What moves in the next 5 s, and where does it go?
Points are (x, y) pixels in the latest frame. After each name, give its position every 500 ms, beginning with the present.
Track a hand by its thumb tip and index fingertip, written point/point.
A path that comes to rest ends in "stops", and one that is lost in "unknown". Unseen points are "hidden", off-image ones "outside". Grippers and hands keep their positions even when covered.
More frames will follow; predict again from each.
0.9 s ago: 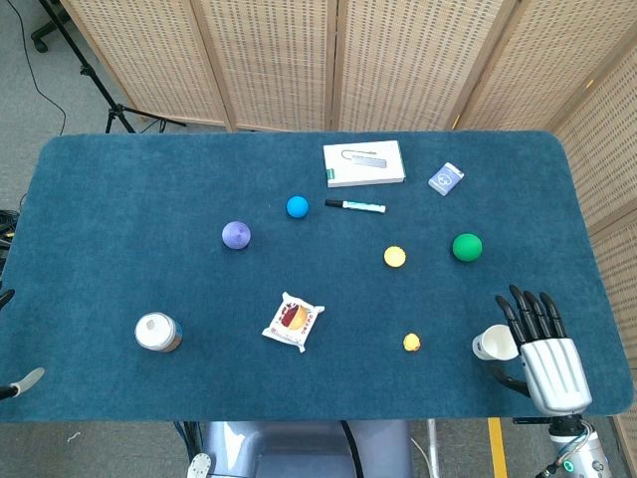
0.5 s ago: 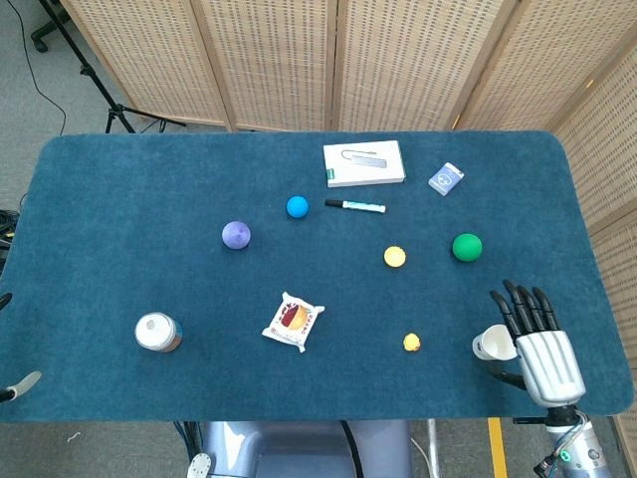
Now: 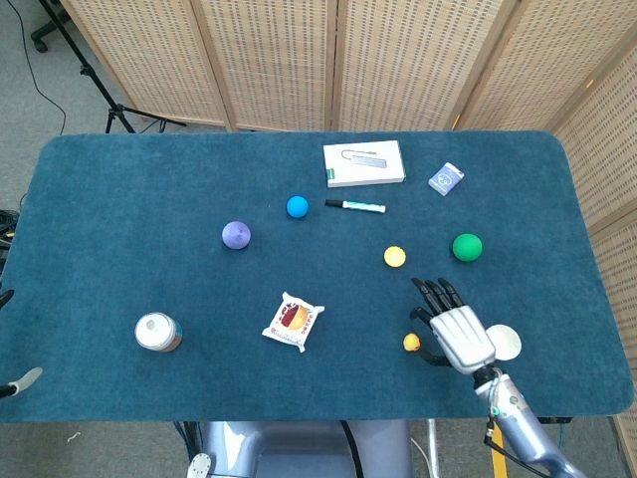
small yellow toy chick: (411, 343) (411, 343) (411, 343) (411, 342) (408, 334) (400, 293) (398, 258) (390, 258) (391, 256) stops
left robot hand: (41, 369)/(13, 291) (42, 368)/(14, 290) (43, 368)/(18, 290) (45, 368)/(20, 291) (46, 368)/(23, 291) (49, 366)/(26, 289) (52, 358)/(30, 280) (52, 356)/(29, 279) (51, 356)/(27, 280) (50, 356)/(26, 280) (47, 359)/(21, 283)
right robot hand: (418, 350)/(411, 316) (410, 352)/(405, 325) (411, 352)/(407, 329) (410, 351)/(408, 331) (407, 342)/(406, 323) (401, 303)/(399, 283) (398, 267)/(397, 248) (390, 267)/(389, 250) (391, 265)/(390, 248) (391, 262)/(389, 243) (416, 281)/(412, 236)

